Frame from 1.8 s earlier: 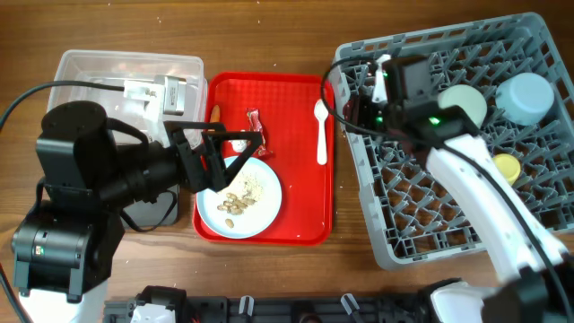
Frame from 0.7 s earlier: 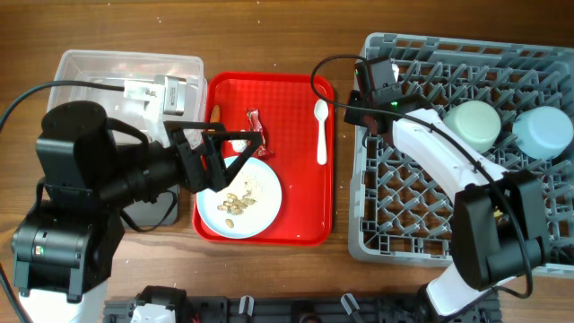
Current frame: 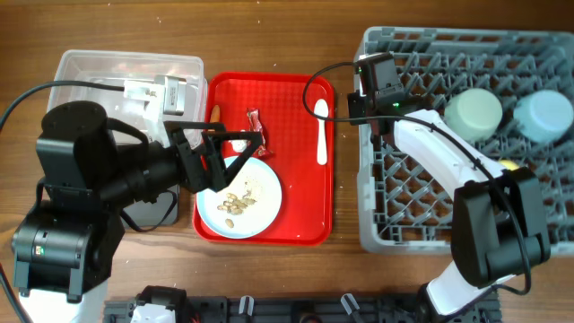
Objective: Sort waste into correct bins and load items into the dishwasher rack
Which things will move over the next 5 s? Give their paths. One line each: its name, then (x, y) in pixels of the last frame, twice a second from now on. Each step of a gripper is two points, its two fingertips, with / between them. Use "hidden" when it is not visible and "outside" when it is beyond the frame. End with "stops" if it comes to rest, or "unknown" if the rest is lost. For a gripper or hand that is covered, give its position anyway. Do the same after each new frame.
grey dishwasher rack: (474, 140) (469, 126) (470, 132) (473, 141) (473, 142) (473, 143) (473, 144) (473, 133) (473, 122) stops
pale green cup: (474, 114) (466, 97) (469, 103) (474, 113) (474, 114) (475, 115) (476, 116) (475, 106) (474, 95) stops
light blue cup: (544, 116) (534, 90) (538, 100) (544, 116) (544, 119) (544, 121) (545, 125) (543, 109) (542, 93) (542, 90) (544, 96)
yellow cup: (501, 179) (502, 159) (501, 167) (500, 180) (499, 181) (499, 182) (497, 186) (501, 172) (505, 159) (506, 155) (505, 161)
robot's right gripper: (366, 94)/(370, 94) (363, 92)/(367, 91) (367, 93)/(371, 94) (366, 87)/(388, 87) (355, 95)/(376, 98) (367, 115)/(371, 116) (367, 114)/(371, 114) (372, 110)/(376, 109) (375, 111)/(379, 111) (376, 115)/(378, 115) (371, 118)/(383, 119)

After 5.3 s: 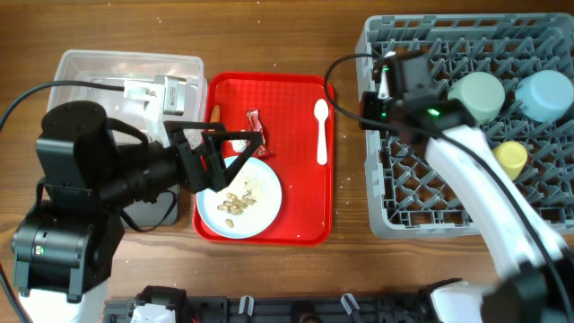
white plastic spoon: (321, 131) (321, 131) (321, 131) (321, 132) (323, 120) (336, 111) (356, 110) (376, 110) hidden hidden (377, 115)
robot's right gripper: (363, 103)/(380, 104) (313, 123)/(325, 122) (317, 129)/(327, 128) (321, 132)/(326, 131) (321, 122)/(326, 122) (360, 98)/(365, 97) (386, 96)/(392, 95) (383, 109)/(400, 107) (318, 113)/(334, 109) (319, 129)/(352, 116) (350, 132)/(401, 110)

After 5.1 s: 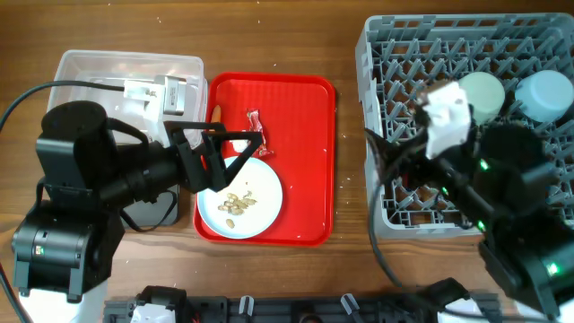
red candy wrapper: (258, 133) (258, 133) (258, 133) (258, 133) (258, 133) hidden (258, 133) (264, 132) (265, 130) (181, 94) (160, 84)
robot's left gripper: (226, 126)/(259, 136) (226, 125)/(259, 136) (226, 126)/(259, 136) (226, 126)/(259, 136) (212, 138)/(251, 134) (242, 155)/(277, 149) (252, 137)/(277, 132) (266, 135)/(267, 134) (268, 131)/(268, 131) (182, 90)/(182, 90) (154, 81)/(154, 81)
robot's right gripper: (363, 131)/(419, 104) (378, 184)/(426, 168) (376, 179)/(422, 166) stops

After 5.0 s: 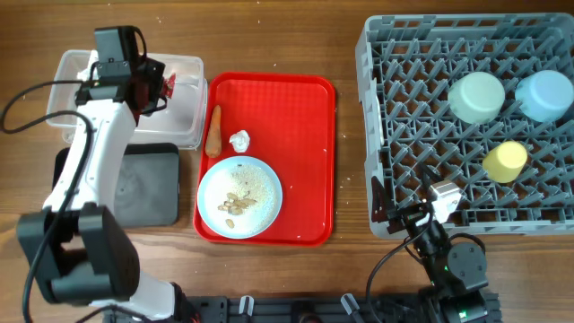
red candy wrapper: (160, 84) (167, 103) (166, 111) (163, 111) (163, 111) (164, 111) (166, 111) (167, 108) hidden (161, 109) (164, 109)
crumpled white tissue: (239, 141) (239, 141) (239, 141) (239, 141) (240, 138) (231, 119) (183, 111) (176, 114) hidden (160, 124) (160, 124)
robot's left gripper: (154, 81)/(154, 81) (169, 106)/(169, 106) (159, 106)/(166, 79) (228, 133)/(248, 126) (231, 140)/(244, 136) (218, 97)/(218, 97) (158, 98)/(158, 98) (166, 116)/(175, 94) (168, 103)/(189, 87) (207, 134)/(235, 134) (215, 135)/(233, 137)

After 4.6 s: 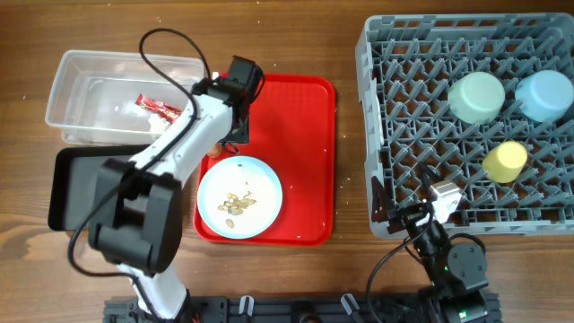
orange carrot: (213, 132) (217, 132) (220, 134) (218, 136) hidden hidden (143, 165) (117, 191) (126, 211) hidden (126, 216)
robot's left gripper: (206, 133)/(232, 134) (216, 135)/(234, 136) (219, 137)/(245, 137) (209, 147)/(230, 146) (227, 140)/(238, 139) (223, 119)/(233, 116) (125, 171)/(132, 161) (128, 202)/(129, 192) (139, 223)/(145, 179) (188, 182)/(218, 161) (215, 194)/(252, 188)

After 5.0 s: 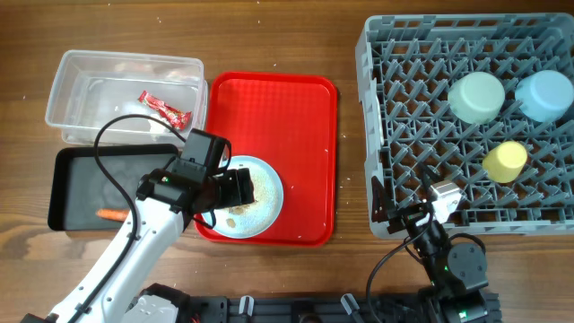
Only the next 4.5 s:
light blue plate with food scraps: (240, 197) (240, 197) (240, 197) (240, 197) (239, 197) (239, 197) (244, 189) (248, 179) (233, 178) (221, 179)
robot's left gripper: (215, 194)/(252, 188) (200, 193)/(227, 191) (208, 201)/(208, 201) (200, 192)/(200, 192) (207, 186)/(216, 185) (274, 192)/(289, 195) (285, 193)/(286, 194) (286, 183)/(286, 183) (280, 178)/(280, 178) (252, 194)/(252, 194)

